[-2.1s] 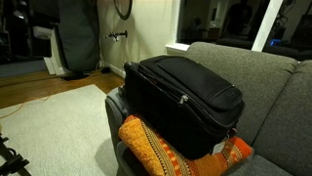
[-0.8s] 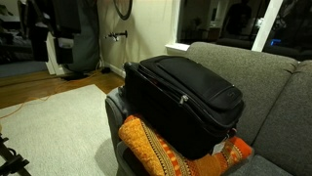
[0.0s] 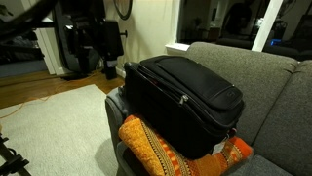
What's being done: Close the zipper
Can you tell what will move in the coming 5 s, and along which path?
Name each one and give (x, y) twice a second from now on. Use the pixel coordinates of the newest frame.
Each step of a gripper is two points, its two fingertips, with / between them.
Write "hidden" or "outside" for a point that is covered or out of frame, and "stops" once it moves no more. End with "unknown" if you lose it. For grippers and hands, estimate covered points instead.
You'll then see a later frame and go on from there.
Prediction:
black robot gripper: (112, 79)/(85, 73) (132, 93)/(109, 83) (146, 96)/(121, 88) (148, 96)/(123, 89) (161, 99)/(135, 91) (168, 100)/(143, 94) (176, 101)/(151, 96) (182, 103)/(159, 98) (188, 108)/(164, 103) (191, 111)/(169, 107) (187, 111)/(174, 109)

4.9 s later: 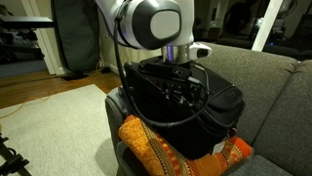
silver zipper pull: (184, 99) (184, 99) hidden hidden hidden hidden hidden (169, 88) stops
black robot gripper: (188, 111)/(172, 109) (184, 110)/(178, 109) (183, 110)/(180, 109) (183, 108)/(180, 107) (179, 105)/(176, 104) (173, 99)/(170, 98) (166, 93)/(163, 92) (157, 86)/(153, 85) (151, 83)/(143, 83) (159, 83)/(138, 82) (167, 87)/(145, 85)

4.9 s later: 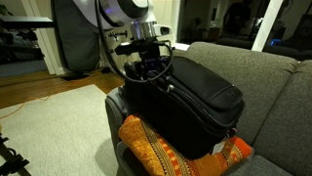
black robot gripper: (165, 86)/(143, 85) (170, 90)/(148, 88) (170, 93)/(149, 88) (171, 94)/(152, 90) (173, 96)/(157, 92) (170, 96)/(161, 94) (167, 96)/(164, 95) (167, 96)/(164, 95) (164, 95)/(161, 94) (161, 94)/(152, 91) (160, 93)/(145, 89)

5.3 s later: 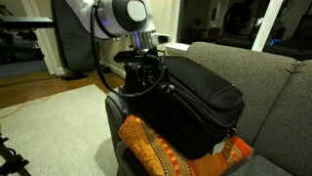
black robot gripper: (164, 94)/(144, 89) (170, 95)/(150, 91) (172, 95)/(153, 91) (173, 95)/(154, 91) (172, 95)/(155, 91) (169, 96)/(156, 91) (168, 96)/(157, 91) (169, 97)/(157, 90) (174, 97)/(157, 88) stops

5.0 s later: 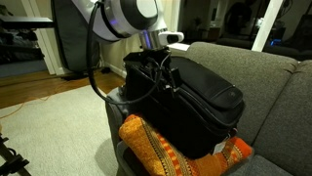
black robot gripper: (175, 98)/(158, 87) (175, 97)/(159, 87) (177, 95)/(160, 85) (186, 89)/(168, 80) (192, 87)/(174, 81) (188, 89)/(169, 81) (186, 94)/(167, 84) (180, 101)/(162, 90) (180, 100)/(162, 91) (178, 99)/(163, 92) (177, 99)/(165, 92)

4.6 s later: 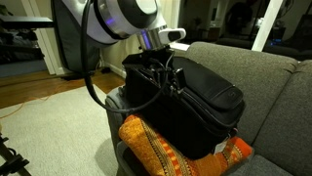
black robot gripper: (177, 99)/(164, 92) (177, 99)/(165, 93) (174, 98)/(168, 94) (173, 97)/(170, 95) (176, 98)/(166, 93) (181, 97)/(162, 92) (177, 98)/(157, 94) (184, 96)/(163, 97) (184, 96)/(162, 98) (180, 97)/(157, 99) (178, 100)/(156, 102)

